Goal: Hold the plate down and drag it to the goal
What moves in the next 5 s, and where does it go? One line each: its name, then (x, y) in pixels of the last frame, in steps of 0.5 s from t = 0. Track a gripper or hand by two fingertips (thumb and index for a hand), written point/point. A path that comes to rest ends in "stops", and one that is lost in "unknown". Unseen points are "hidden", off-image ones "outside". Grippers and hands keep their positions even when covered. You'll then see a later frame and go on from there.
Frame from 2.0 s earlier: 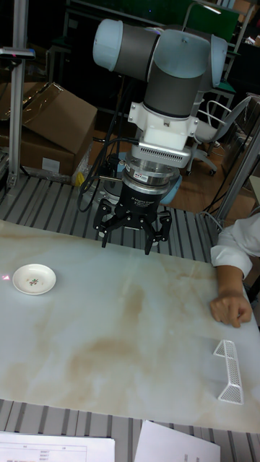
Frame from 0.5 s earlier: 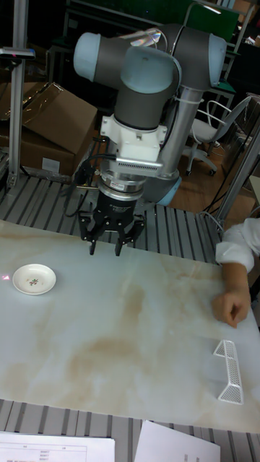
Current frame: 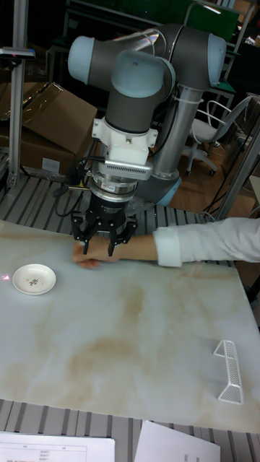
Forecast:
small white floral plate: (35, 279) (35, 279) (55, 283) (75, 286) (88, 289) (89, 291) (90, 293) (97, 296) (103, 298) (118, 309) (131, 322)
black two-finger gripper: (85, 254)/(110, 256) (86, 267)/(112, 268) (88, 272)/(114, 273) (91, 277)/(116, 278) (89, 281)/(111, 283) (80, 286)/(96, 287) (74, 289)/(84, 290) (81, 291)/(89, 291) (88, 292)/(93, 293) (102, 303)/(107, 303) (114, 317)/(118, 317)
human hand: (74, 260)/(76, 261) (40, 264)/(42, 264) (58, 268)/(58, 266) (76, 273)/(74, 269) (88, 276)/(83, 272) (88, 279)/(83, 276) (89, 282)/(82, 279) outside outside outside outside

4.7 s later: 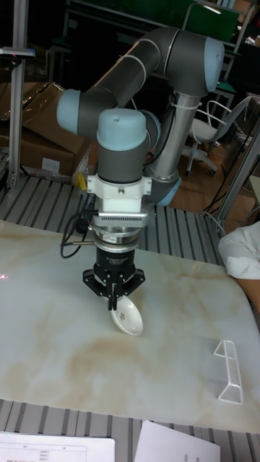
small white floral plate: (127, 315) (134, 327) (141, 339) (158, 344) (170, 348) (173, 348) (170, 346) (168, 348) (167, 353) (167, 358) (178, 365)
black two-finger gripper: (110, 309)/(115, 310) (116, 322)/(121, 322) (123, 334)/(127, 334) (140, 339)/(145, 339) (153, 343)/(157, 343) (155, 343)/(160, 343) (152, 341)/(157, 341) (150, 343)/(155, 343) (150, 350)/(155, 349) (149, 356)/(154, 356) (160, 364)/(165, 363)

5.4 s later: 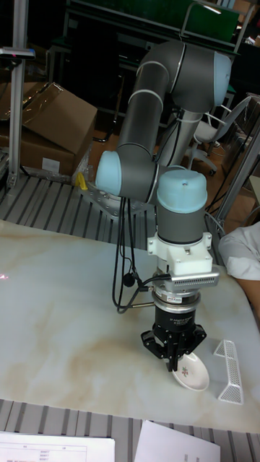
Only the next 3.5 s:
small white floral plate: (190, 371) (200, 371) (209, 372) (214, 372) (213, 372) stops
black two-finger gripper: (170, 371)/(175, 370) (180, 371)/(185, 370) (190, 370)/(195, 370) (194, 370)/(202, 369) (189, 369)/(207, 366) (184, 368)/(211, 363) (167, 359)/(188, 355) (142, 344)/(149, 344)

